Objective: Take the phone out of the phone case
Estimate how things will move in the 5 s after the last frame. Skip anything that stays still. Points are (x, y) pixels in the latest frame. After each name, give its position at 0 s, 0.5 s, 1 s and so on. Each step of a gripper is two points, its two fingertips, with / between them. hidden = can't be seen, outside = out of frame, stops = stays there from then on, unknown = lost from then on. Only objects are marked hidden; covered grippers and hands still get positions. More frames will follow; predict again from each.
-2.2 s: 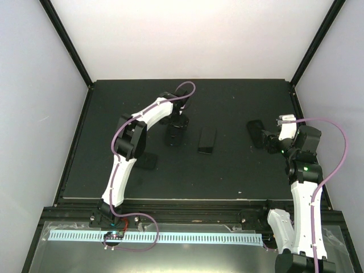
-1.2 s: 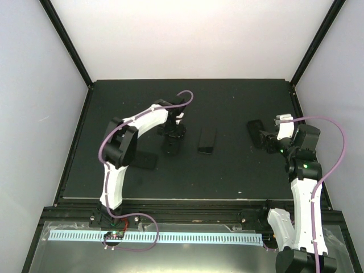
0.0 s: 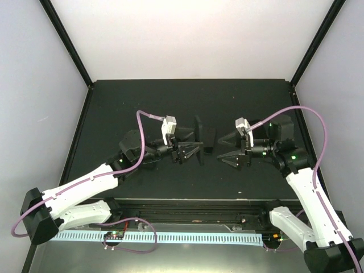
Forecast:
pink-edged smartphone: (199, 140) (201, 141) (203, 138) (203, 137) (210, 131) (213, 129) (212, 129) (205, 128) (195, 145) (186, 149) (183, 146)
black phone case: (199, 140) (201, 141) (203, 138) (203, 137) (210, 131) (213, 129) (212, 129) (205, 128) (195, 145) (186, 148) (183, 145)
left gripper: (202, 144)/(197, 142) (204, 145)/(199, 143) (206, 142)/(201, 142) (203, 140)/(199, 142) (204, 132)/(201, 135) (213, 126)/(209, 130) (212, 124)/(209, 128) (204, 121)/(202, 125) (196, 140)/(194, 143) (187, 144)/(185, 147) (183, 140)/(181, 143)
right gripper: (218, 140)/(217, 158) (206, 141)/(204, 158) (206, 142)/(203, 158) (205, 142)/(201, 157) (206, 138)/(198, 150) (208, 138)/(199, 150) (208, 137)/(199, 149) (212, 137)/(199, 149) (212, 143)/(208, 166) (203, 153)/(206, 173) (199, 154)/(201, 170)

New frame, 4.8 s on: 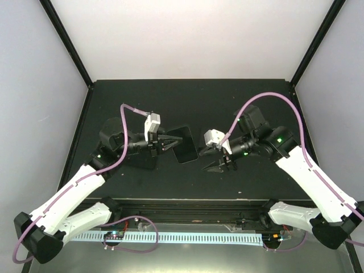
pink-edged smartphone: (183, 144) (183, 147) (184, 150) (184, 152) (184, 153) (184, 155) (184, 160) (184, 166) (183, 159) (183, 151) (182, 145)
black phone case: (183, 144) (183, 147) (184, 149) (184, 151) (184, 152) (184, 154) (184, 160) (184, 165) (183, 158) (183, 151) (182, 145)
left gripper: (183, 139)/(181, 142) (183, 141)/(181, 144) (183, 143)/(180, 147) (183, 146)/(181, 149) (183, 147)/(182, 150) (184, 149)/(183, 152) (185, 154)/(183, 157) (185, 158)/(183, 162) (184, 152)/(182, 155) (183, 144)/(181, 147) (182, 138)/(180, 141)
right gripper: (199, 153)/(202, 169) (200, 156)/(201, 171) (200, 158)/(200, 172) (200, 161)/(199, 172) (200, 164)/(199, 172) (200, 162)/(200, 170) (199, 156)/(201, 164) (198, 150)/(202, 159) (198, 150)/(201, 159) stops

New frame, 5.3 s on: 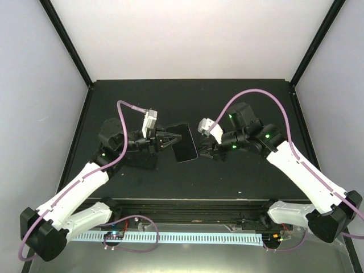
pink-edged smartphone: (182, 143) (180, 144) (180, 139) (182, 134) (189, 135) (213, 135) (229, 143) (235, 145) (238, 147) (239, 146) (235, 143)
black phone case: (182, 142) (180, 144) (180, 139) (182, 134) (189, 135) (213, 135) (230, 143) (236, 145) (239, 147) (239, 146) (236, 142)
left gripper: (182, 136)/(180, 139) (180, 138)/(179, 140) (180, 132)/(178, 135) (183, 125)/(181, 128) (187, 124)/(186, 127) (191, 136)/(189, 141) (214, 162)/(209, 165) (235, 154)/(231, 158) (241, 153)/(237, 157) (243, 150)/(238, 152) (235, 145)/(230, 145)
right gripper: (198, 150)/(199, 154) (197, 144)/(196, 156) (193, 136)/(194, 148) (194, 138)/(194, 146) (199, 144)/(198, 149) (220, 143)/(220, 147) (234, 145)/(233, 151) (238, 145)/(238, 150) (241, 144)/(241, 150) (241, 142)/(242, 148) (238, 140)/(239, 145)

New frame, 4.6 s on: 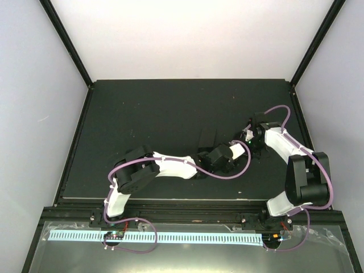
pink-edged smartphone: (239, 146) (234, 142) (233, 139) (232, 138) (223, 134) (204, 127) (184, 133) (186, 139) (189, 139) stops
black phone case: (239, 146) (236, 142) (234, 139) (234, 138) (236, 135) (240, 129) (240, 120) (243, 118) (243, 118) (243, 119) (239, 121)
left gripper: (243, 150)/(238, 151) (234, 145)/(229, 145) (233, 143)/(229, 142) (231, 141)/(227, 140) (222, 138)/(218, 137) (203, 132)/(199, 130) (185, 138)/(180, 138) (187, 146)/(183, 149) (188, 147)/(185, 150) (187, 145)/(183, 147) (183, 143)/(178, 151)
right gripper: (241, 142)/(242, 148) (238, 139)/(239, 144) (237, 138)/(238, 143) (237, 138)/(238, 143) (239, 137)/(240, 142) (244, 132)/(245, 137) (245, 130)/(247, 134) (247, 129)/(249, 133) (247, 129)/(249, 133) (247, 129)/(249, 134) (245, 125)/(248, 129)

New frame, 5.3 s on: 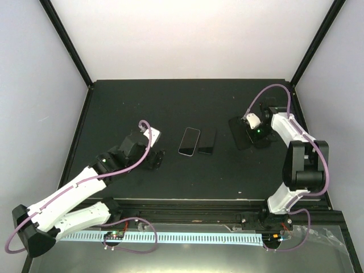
black phone case: (240, 133) (241, 138) (240, 140) (240, 140) (245, 140) stops
phone in black case: (141, 160) (141, 160) (141, 160) (141, 160) (141, 160) (141, 160) (141, 160) (142, 159) (146, 155) (151, 151) (154, 150)
left gripper: (164, 151)/(159, 163) (164, 148)/(159, 162) (163, 148)/(158, 161) (162, 146)/(157, 161) (161, 146)/(156, 160) (155, 140)/(153, 154) (145, 148)/(141, 162) (146, 151)/(139, 165) (153, 147)/(141, 158) (160, 145)/(144, 153) (163, 146)/(145, 151)
right gripper: (246, 130)/(250, 135) (247, 132)/(251, 138) (244, 133)/(250, 142) (227, 137)/(232, 145) (233, 133)/(238, 141) (233, 124)/(239, 132) (229, 137)/(238, 148) (227, 141)/(238, 153) stops

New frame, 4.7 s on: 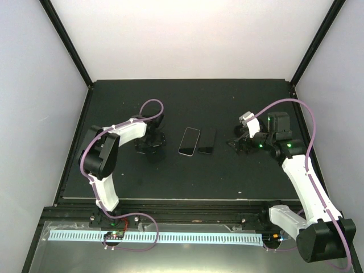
phone in black case: (154, 150) (154, 150) (155, 150) (162, 138) (167, 126) (177, 128) (185, 132) (188, 133) (188, 132) (187, 131) (190, 129)
left gripper: (163, 146)/(145, 151) (163, 146)/(145, 151) (163, 146)/(146, 151) (170, 136)/(158, 138) (175, 128)/(172, 131) (182, 132)/(178, 135) (187, 136)/(183, 139) (190, 138)/(185, 141) (190, 136)/(186, 139) (190, 135)/(185, 139) (190, 131)/(185, 135)
right gripper: (226, 142)/(238, 154) (226, 142)/(238, 155) (226, 143)/(238, 155) (225, 143)/(237, 155) (217, 142)/(229, 154) (200, 135)/(200, 151) (194, 132)/(193, 152) (192, 132)/(191, 154) (192, 132)/(190, 152) (191, 132)/(188, 150) (192, 131)/(190, 148)

